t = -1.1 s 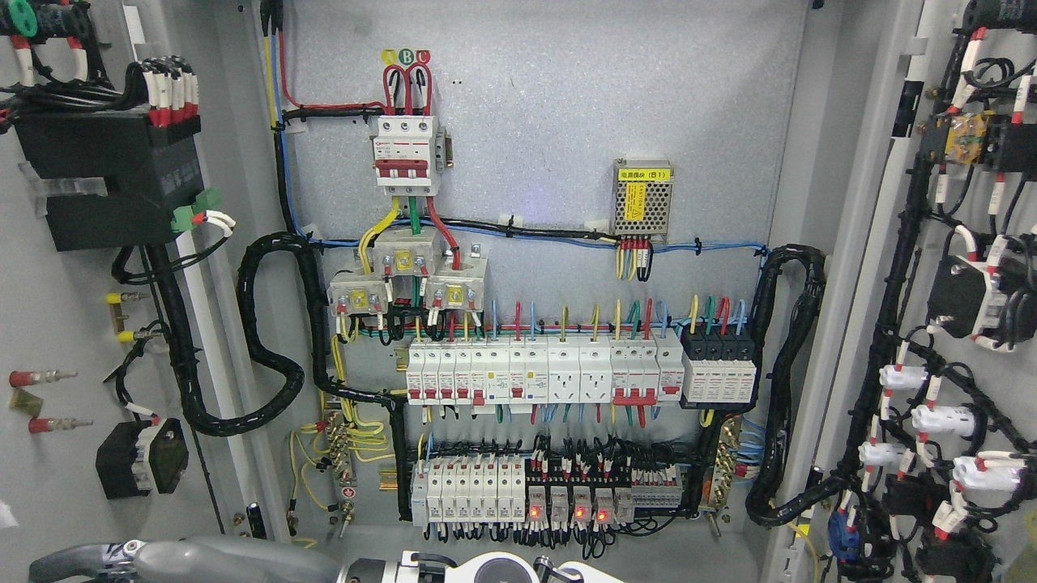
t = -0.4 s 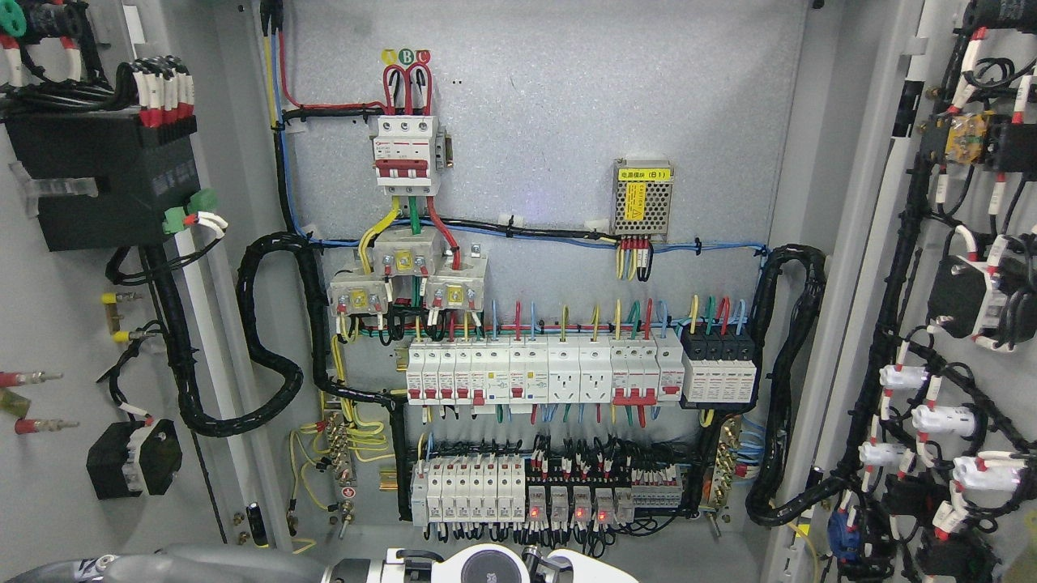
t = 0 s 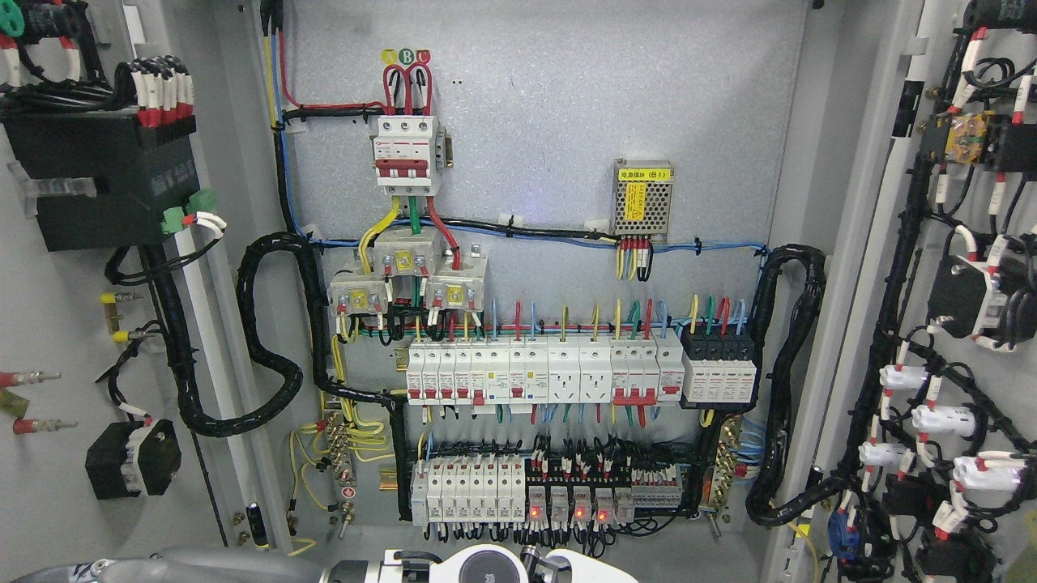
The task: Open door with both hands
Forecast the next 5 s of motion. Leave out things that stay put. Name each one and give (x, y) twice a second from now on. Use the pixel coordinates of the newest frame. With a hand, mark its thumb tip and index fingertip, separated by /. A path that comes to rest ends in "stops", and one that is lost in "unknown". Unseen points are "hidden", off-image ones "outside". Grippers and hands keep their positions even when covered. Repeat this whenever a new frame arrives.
right robot hand: (78, 575)/(10, 581) (140, 560)/(66, 573) (269, 576)/(199, 577) outside outside outside outside outside outside outside outside

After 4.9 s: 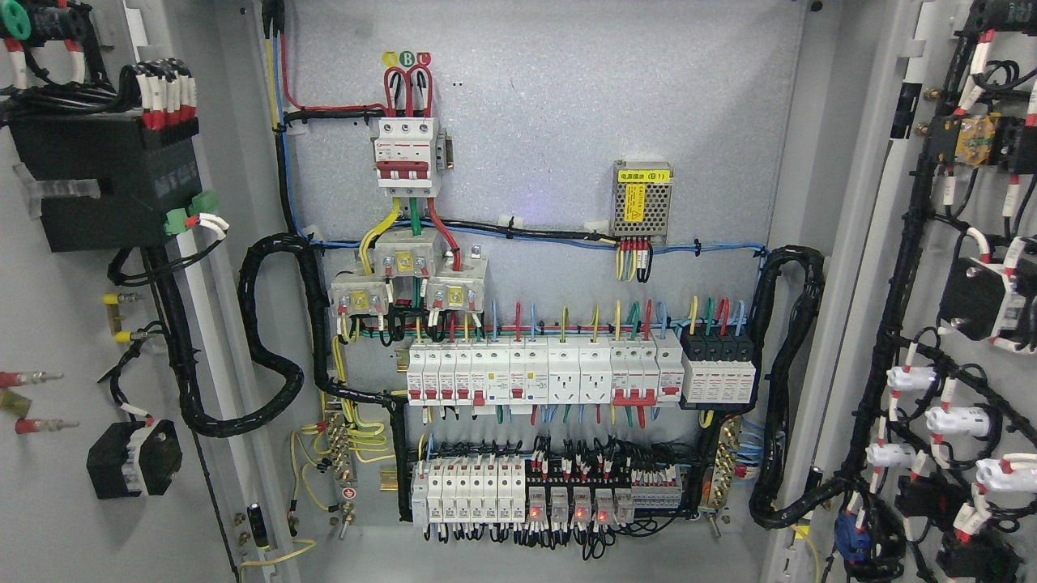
grey cabinet door with black meter box: (97, 296) (88, 302) (80, 306) (74, 310) (70, 313) stops
left robot hand: outside outside outside outside outside outside (5, 574)/(24, 571) (18, 559)/(42, 560) outside outside outside

